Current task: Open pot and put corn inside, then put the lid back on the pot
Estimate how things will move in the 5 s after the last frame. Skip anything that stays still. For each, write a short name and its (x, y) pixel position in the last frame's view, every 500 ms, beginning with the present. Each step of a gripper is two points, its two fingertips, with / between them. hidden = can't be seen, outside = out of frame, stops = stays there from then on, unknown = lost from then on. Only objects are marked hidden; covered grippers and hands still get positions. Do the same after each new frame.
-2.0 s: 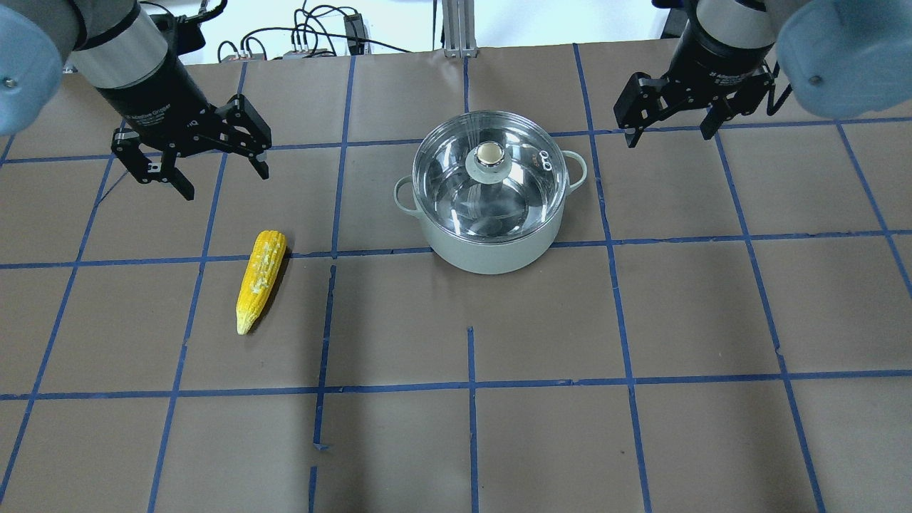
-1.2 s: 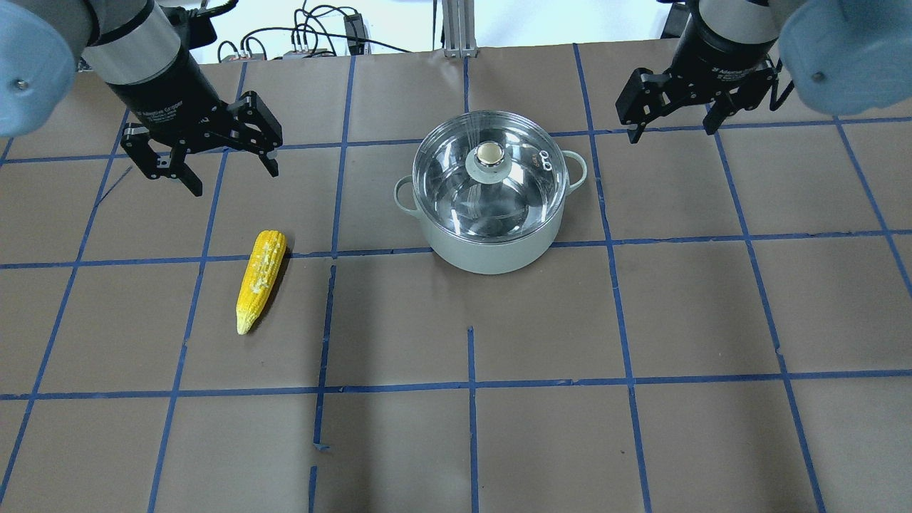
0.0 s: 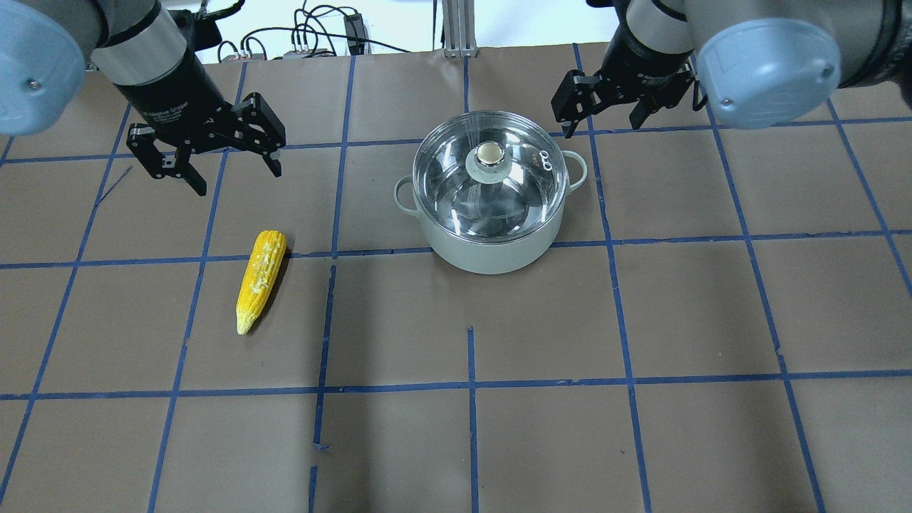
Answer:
robot's left gripper: (207, 190)/(276, 173) (207, 188)/(275, 170) (207, 187)/(275, 169) (203, 197)/(269, 185) (226, 213)/(283, 207) (242, 226)/(291, 234) (231, 241)/(278, 250) (234, 244)/(281, 252) (235, 248)/(282, 252) stops
robot's right gripper: (564, 133)/(625, 126) (506, 131)/(563, 120) (479, 147)/(532, 135) (469, 147)/(521, 135) (466, 148)/(514, 136) (468, 151)/(515, 139) (471, 154)/(512, 143) (477, 154)/(505, 147) (478, 153)/(504, 146) (469, 156)/(513, 144) (466, 162)/(515, 148)

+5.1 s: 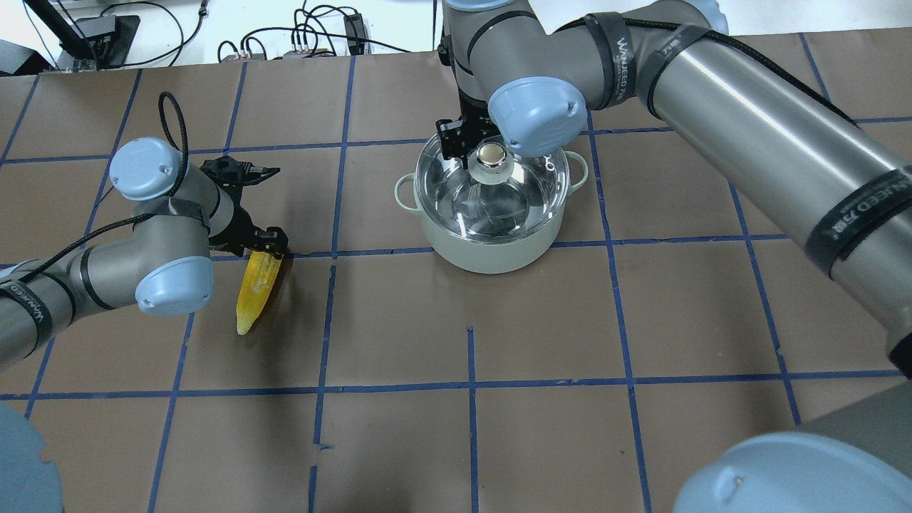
yellow corn cob: (259, 281) (257, 279) (253, 275) (248, 273) (265, 253) (347, 212) (416, 175) (466, 150) (482, 174) (503, 185) (503, 185)
glass lid with knob: (492, 177) (492, 175) (508, 152) (539, 115) (617, 85) (660, 83) (667, 85) (665, 86) (664, 87) (648, 90) (597, 104)
robot's left gripper: (241, 251)/(279, 253) (252, 248)/(266, 249) (253, 245)/(258, 245) (247, 241)/(253, 241) (260, 222)/(266, 221) (330, 177)/(337, 175) (396, 144)/(402, 140) (442, 122)/(449, 118) (437, 143)/(468, 120) (400, 144)/(449, 118) (301, 129)/(356, 118)
robot's right gripper: (466, 164)/(515, 150) (475, 166)/(505, 157) (480, 151)/(510, 143) (517, 102)/(548, 93) (598, 65)/(633, 58) (652, 59)/(689, 54) (653, 63)/(689, 58) (651, 63)/(688, 58) (650, 64)/(686, 59) (638, 65)/(675, 60) (580, 82)/(616, 78)

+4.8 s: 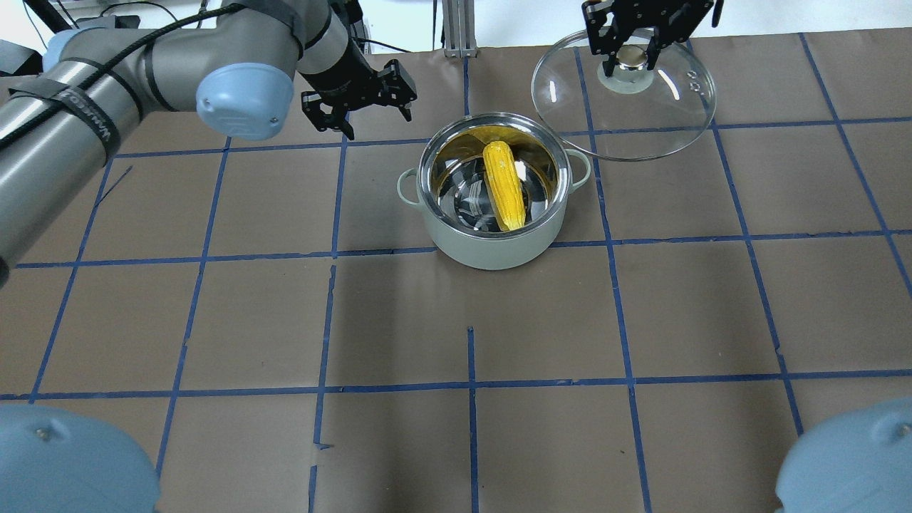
glass lid with knob: (624, 94) (572, 114) (530, 130) (493, 146) (490, 155) (488, 164) stops
robot's left gripper: (352, 134)/(404, 117) (234, 134)/(293, 124) (168, 161)/(237, 151) (168, 175)/(238, 157) (175, 177)/(244, 158) (178, 182)/(247, 164) (189, 190)/(258, 171) (201, 210)/(269, 191) (205, 219)/(271, 201) stops
robot's right gripper: (608, 72)/(644, 67) (552, 95)/(587, 91) (495, 119)/(528, 115) (474, 129)/(506, 124) (467, 140)/(498, 136) (468, 151)/(499, 146) (472, 151)/(502, 146) stops

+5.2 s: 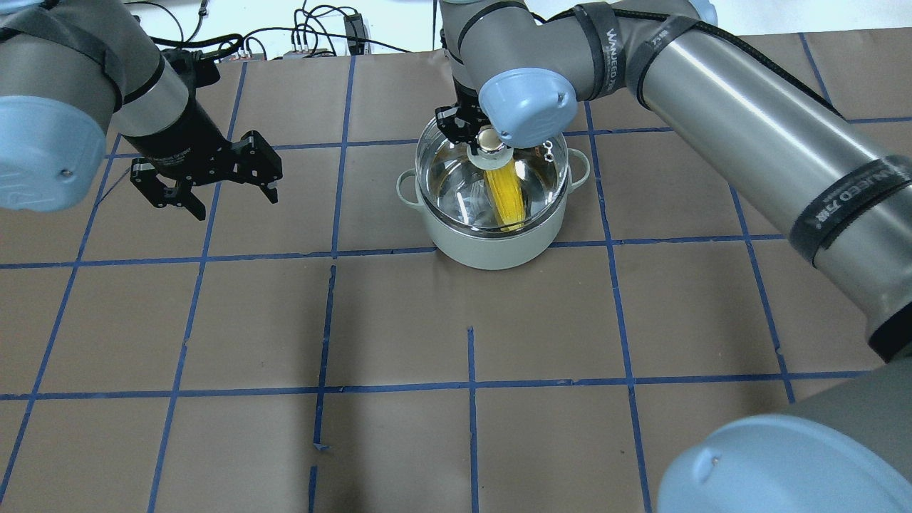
robot's right gripper: (475, 150)/(505, 144) (475, 150)/(508, 144) (479, 150)/(511, 144) (477, 153)/(510, 147) (477, 156)/(509, 150) (480, 161)/(513, 155) (480, 164)/(513, 158) (483, 152)/(517, 146) (484, 107)/(523, 101) (520, 81)/(561, 72) (573, 78)/(617, 70)

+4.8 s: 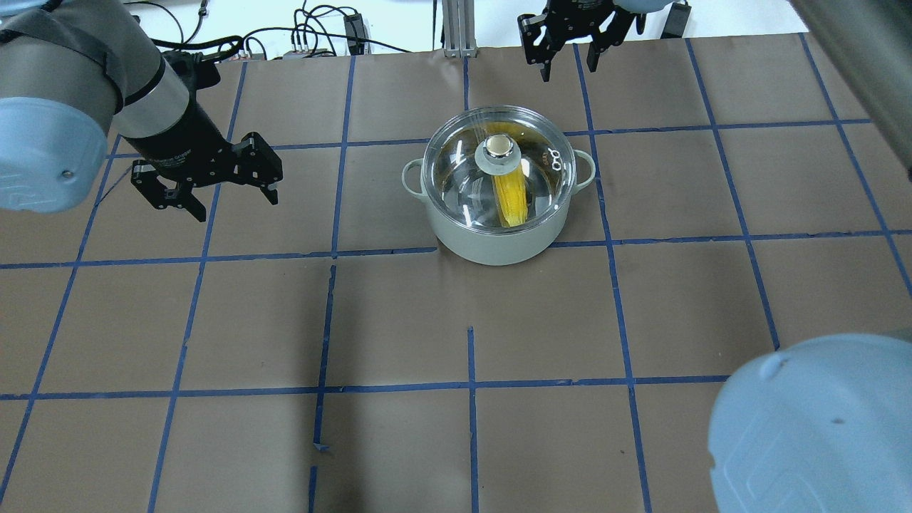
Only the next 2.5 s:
robot's right gripper: (547, 78)/(589, 69) (599, 78)/(649, 73) (612, 98)/(681, 93) (621, 122)/(694, 116) (637, 156)/(711, 148) (640, 158)/(716, 149)

